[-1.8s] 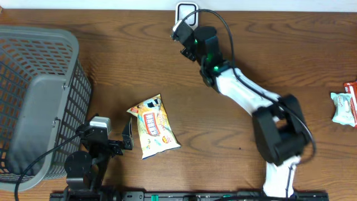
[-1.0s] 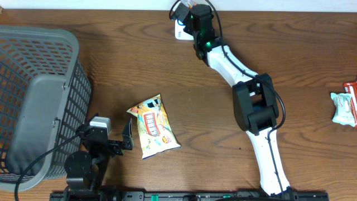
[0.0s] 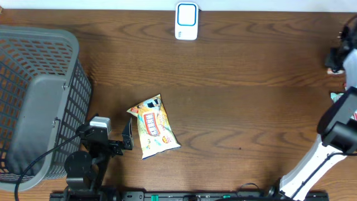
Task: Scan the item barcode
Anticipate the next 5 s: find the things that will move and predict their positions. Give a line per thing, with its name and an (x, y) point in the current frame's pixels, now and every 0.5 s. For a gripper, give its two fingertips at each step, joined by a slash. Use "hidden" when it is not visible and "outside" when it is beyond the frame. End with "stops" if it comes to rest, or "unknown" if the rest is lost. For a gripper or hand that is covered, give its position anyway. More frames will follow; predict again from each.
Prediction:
yellow snack bag: (154, 127) (154, 127) (154, 127) (155, 126) (162, 120) (187, 105) (199, 98) (199, 100) (198, 102) stops
robot's right gripper: (342, 60)/(342, 60) (316, 31)/(338, 42) (195, 49)/(213, 53) (139, 116)/(160, 105) (157, 132)/(173, 125) (197, 101)/(213, 98) (195, 82)/(196, 81) (195, 90)/(195, 90) (184, 85)/(185, 85) (178, 87)/(185, 83) (188, 115)/(205, 95)

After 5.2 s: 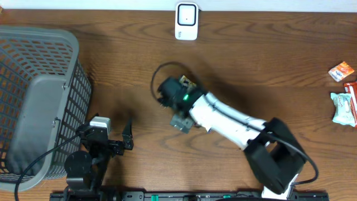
yellow snack bag: (196, 103) (201, 96) (195, 97) (195, 84) (202, 85) (208, 83) (203, 71) (189, 43) (188, 18) (201, 22) (230, 28)
robot's right gripper: (182, 122)/(195, 100) (199, 110)/(210, 94) (198, 106)/(198, 106) (195, 91)/(195, 91) (201, 86)/(201, 86) (204, 84)/(204, 84) (207, 77)/(207, 77) (184, 50)/(184, 50) (178, 8)/(178, 8) (176, 10)/(176, 10) (236, 37)/(236, 37)

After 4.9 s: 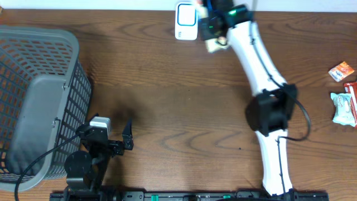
small orange packet: (341, 71) (341, 71) hidden (348, 72) stops
yellow snack bag: (212, 25) (290, 42) (320, 57) stops
robot's left gripper: (100, 110)/(130, 116) (100, 110)/(130, 116) (100, 110)/(130, 116) (100, 110)/(130, 116) (100, 110)/(130, 116) (100, 110)/(130, 116) (100, 110)/(130, 116) (100, 110)/(130, 116) (100, 110)/(130, 116) (91, 105)/(123, 107) (91, 112)/(121, 112)
robot's right gripper: (216, 31)/(216, 31) (288, 50)/(288, 50) (311, 55)/(337, 55) (316, 7)/(352, 8) outside (350, 71)/outside (291, 99)/(339, 94) (272, 107)/(310, 105) (267, 113)/(299, 114) stops

